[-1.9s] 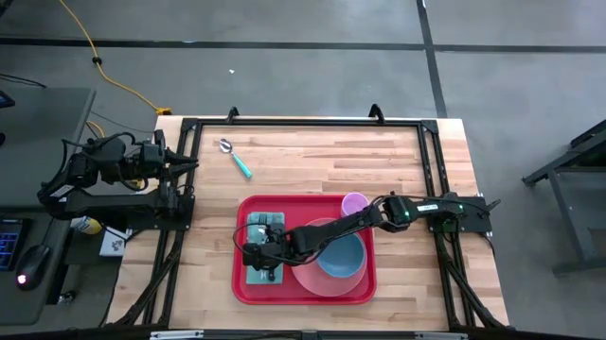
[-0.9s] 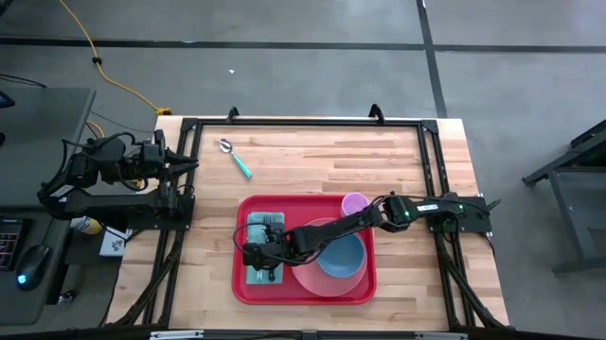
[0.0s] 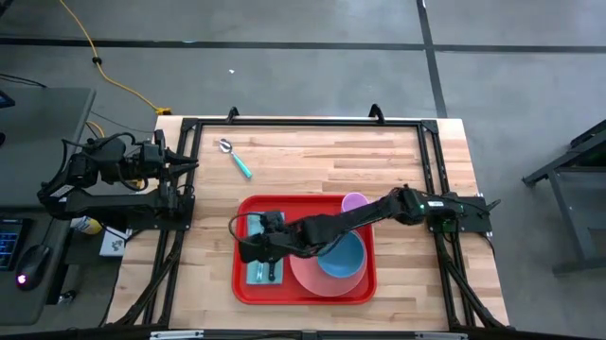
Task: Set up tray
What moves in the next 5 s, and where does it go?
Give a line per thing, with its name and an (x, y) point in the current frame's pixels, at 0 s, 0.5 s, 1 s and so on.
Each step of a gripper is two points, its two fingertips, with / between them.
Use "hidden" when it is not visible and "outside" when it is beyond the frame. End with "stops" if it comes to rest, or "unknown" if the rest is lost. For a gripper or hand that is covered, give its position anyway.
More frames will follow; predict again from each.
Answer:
robot's left gripper: (199, 160)/(200, 165) (199, 160)/(200, 165) (199, 158)/(199, 164) (198, 154)/(199, 159) (193, 142)/(195, 146) (193, 137)/(197, 139) (215, 156)/(230, 162) (227, 163)/(245, 168) (226, 153)/(243, 154) (237, 162)/(253, 158) (231, 168)/(248, 163)
robot's right gripper: (250, 241)/(255, 239) (273, 181)/(279, 179) (328, 132)/(335, 130) (370, 116)/(370, 116) (405, 140)/(405, 140) (401, 151)/(401, 151) (401, 152)/(401, 152) (398, 152)/(398, 152) (388, 163)/(388, 163) (385, 170)/(385, 170) (384, 180)/(384, 180)

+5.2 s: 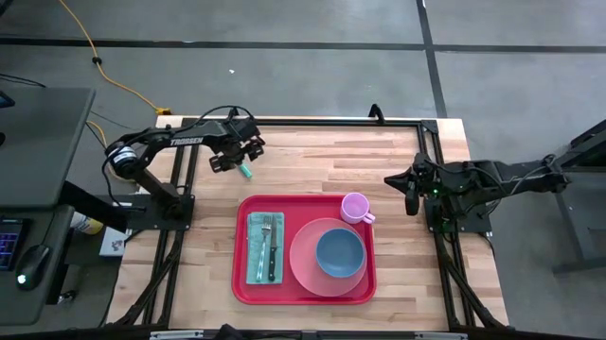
spoon with teal handle: (236, 159) (236, 159) (236, 159) (236, 159) (236, 159) (238, 156) (240, 151) (232, 172) (238, 201) (247, 231) (254, 247)
robot's left gripper: (235, 166)/(252, 160) (235, 167)/(251, 160) (236, 169)/(252, 162) (238, 175)/(254, 168) (238, 174)/(252, 170) (244, 172)/(247, 172) (248, 163)/(250, 163) (235, 180)/(238, 180) (222, 221)/(225, 222) (234, 257)/(237, 258) (247, 266)/(250, 267)

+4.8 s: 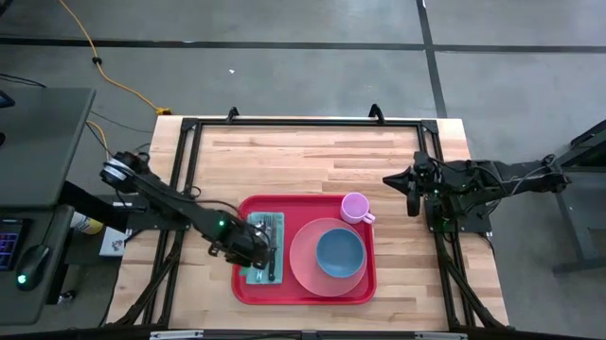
robot's left gripper: (246, 265)/(249, 266) (246, 257)/(249, 258) (248, 255)/(251, 256) (252, 264)/(255, 264) (249, 264)/(252, 265) (250, 266)/(254, 267) (254, 268)/(265, 271) (255, 266)/(269, 270) (248, 241)/(263, 246) (288, 209)/(300, 219) (287, 157)/(297, 170)
robot's right gripper: (382, 180)/(382, 180) (382, 182)/(382, 182) (382, 182)/(382, 182) (382, 182)/(382, 182) (382, 182)/(382, 182) (382, 183)/(382, 183) (382, 183)/(382, 183) (382, 184)/(382, 184) (382, 184)/(382, 184) (382, 184)/(382, 184) (409, 170)/(409, 170)

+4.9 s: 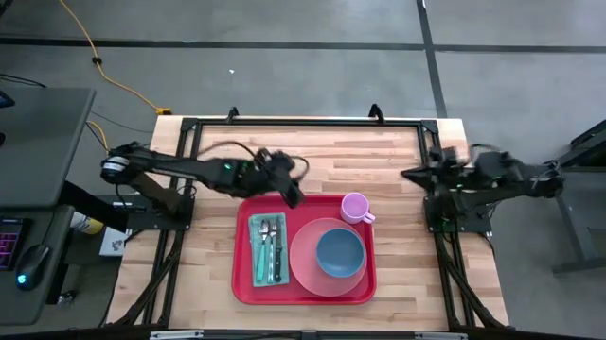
robot's left gripper: (293, 166)/(304, 179) (239, 126)/(251, 141) (209, 135)/(219, 150) (198, 150)/(203, 166) (220, 170)/(221, 187) (234, 182)/(233, 198) (239, 183)/(239, 198) (240, 190)/(239, 207) (245, 197)/(242, 213) stops
robot's right gripper: (399, 175)/(399, 175) (433, 157)/(433, 157) (459, 144)/(459, 144) (453, 142)/(453, 142) (439, 150)/(439, 150) (416, 163)/(416, 162) (405, 164)/(405, 164) (385, 181)/(385, 181) (382, 186)/(382, 186) (382, 187)/(382, 187) (383, 182)/(383, 182)

